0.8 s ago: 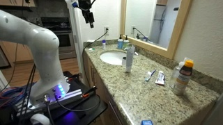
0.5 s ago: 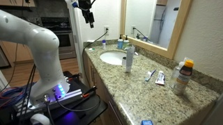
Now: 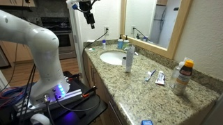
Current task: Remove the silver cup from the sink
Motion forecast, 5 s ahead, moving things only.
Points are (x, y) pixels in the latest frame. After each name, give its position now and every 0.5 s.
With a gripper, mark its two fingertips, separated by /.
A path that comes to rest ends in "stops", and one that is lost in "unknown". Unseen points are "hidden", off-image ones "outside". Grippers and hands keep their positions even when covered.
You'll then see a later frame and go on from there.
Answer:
gripper: (94, 28)/(89, 24) (109, 39)/(108, 34) (111, 45)/(111, 40) (115, 50)/(116, 45) (115, 54)/(117, 49) (120, 55)/(121, 49) (121, 58)/(123, 52) (124, 60)/(125, 55) (124, 63)/(125, 57) (125, 64)/(126, 59) (124, 65)/(126, 60)

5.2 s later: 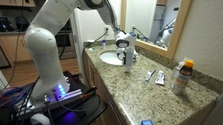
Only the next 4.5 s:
silver cup: (127, 62) (127, 63) (127, 63) (128, 61) (128, 55) (136, 45) (139, 48) (141, 54) (140, 56) (140, 57)
gripper: (124, 65)/(126, 61) (125, 64)/(125, 62) (126, 64)/(126, 63) (128, 62)/(128, 62) (129, 55)/(129, 54) (136, 43)/(136, 42) (140, 46)/(140, 46) (141, 53)/(141, 52) (140, 55)/(140, 55) (140, 53)/(141, 51)

